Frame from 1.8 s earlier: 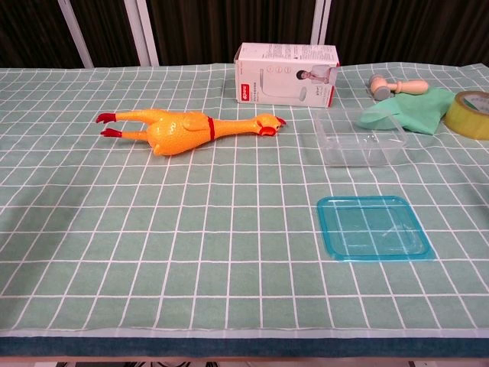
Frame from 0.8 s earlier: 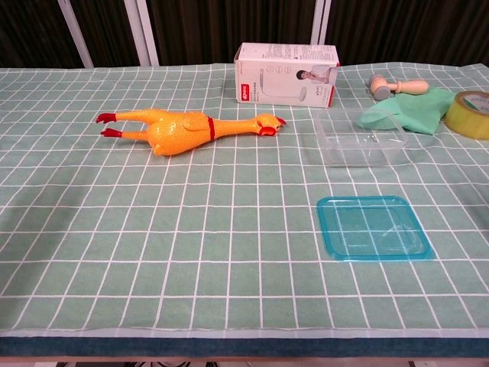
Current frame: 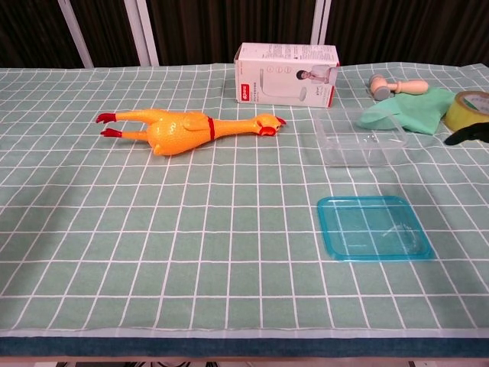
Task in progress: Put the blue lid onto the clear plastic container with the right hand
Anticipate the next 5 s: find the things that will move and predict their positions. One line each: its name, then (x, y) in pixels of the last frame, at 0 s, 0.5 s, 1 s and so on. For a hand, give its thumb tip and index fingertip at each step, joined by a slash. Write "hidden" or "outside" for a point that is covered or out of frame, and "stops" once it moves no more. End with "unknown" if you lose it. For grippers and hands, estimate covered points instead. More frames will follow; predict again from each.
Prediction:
right robot hand: (487, 226)/(445, 142) (447, 239)/(404, 156) (416, 250)/(380, 169) (404, 255)/(379, 182) (395, 259)/(372, 187) (389, 259)/(367, 189) (385, 261)/(364, 190) (381, 265)/(360, 193) (378, 265)/(358, 194) stops

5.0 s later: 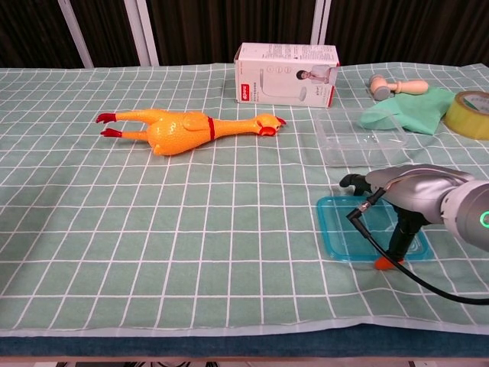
blue plastic lid: (374, 228) (374, 227) (374, 227) (375, 227) (377, 229) (392, 200) (412, 152) (422, 89) (404, 72) (387, 92) (372, 110)
right robot hand: (374, 265)/(356, 194) (374, 265)/(356, 194) (375, 266)/(356, 194) (377, 266)/(357, 194) (380, 268)/(358, 195) (396, 240)/(371, 164) (416, 193)/(391, 117) (419, 124)/(402, 59) (403, 99)/(393, 46) (387, 119)/(374, 68) (374, 135)/(359, 88)

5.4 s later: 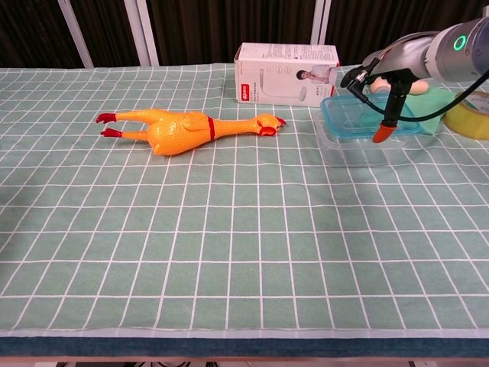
blue plastic lid: (371, 116) (368, 120) (366, 121) (365, 123) (364, 124) (364, 125) (364, 126) (367, 125) (368, 125) (366, 126) (364, 127)
right robot hand: (374, 141)/(358, 94) (371, 145)/(355, 97) (369, 147)/(353, 99) (367, 148)/(352, 101) (367, 148)/(351, 102) (367, 148)/(352, 103) (367, 149)/(352, 104) (369, 148)/(354, 103) (371, 148)/(355, 103) (369, 149)/(354, 104) (366, 149)/(352, 104)

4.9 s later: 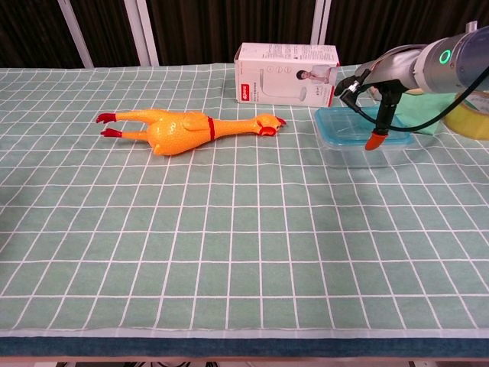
right robot hand: (366, 149)/(351, 104) (369, 150)/(352, 104) (374, 146)/(353, 96) (371, 118)/(353, 81) (359, 88)/(351, 82) (358, 93)/(358, 91) (351, 102)/(353, 99) (344, 122)/(345, 119) (343, 132)/(343, 129) (340, 138)/(341, 135) (341, 138)/(342, 134)

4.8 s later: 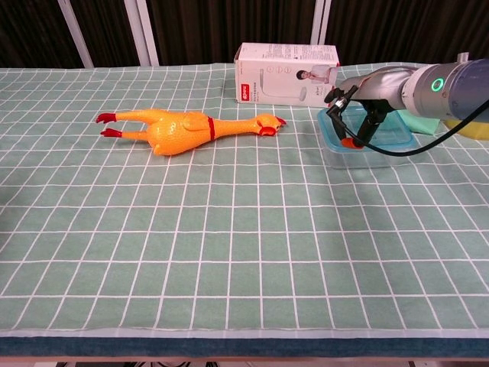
right robot hand: (341, 142)/(342, 138) (342, 128)/(342, 125) (375, 123)/(377, 120) (382, 132)/(383, 128) (391, 136)/(393, 133) (393, 141)/(395, 137) (390, 137)/(391, 133) (382, 109)/(383, 106) (375, 105)/(377, 102) (374, 103)/(377, 100) (376, 112)/(378, 109)

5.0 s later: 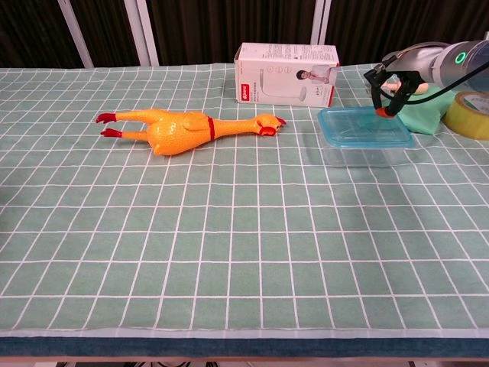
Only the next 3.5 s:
right robot hand: (376, 112)/(378, 109) (379, 113)/(381, 110) (377, 115)/(380, 112) (379, 117)/(381, 114) (380, 119)/(382, 116) (385, 104)/(377, 67) (450, 73)/(451, 27) outside

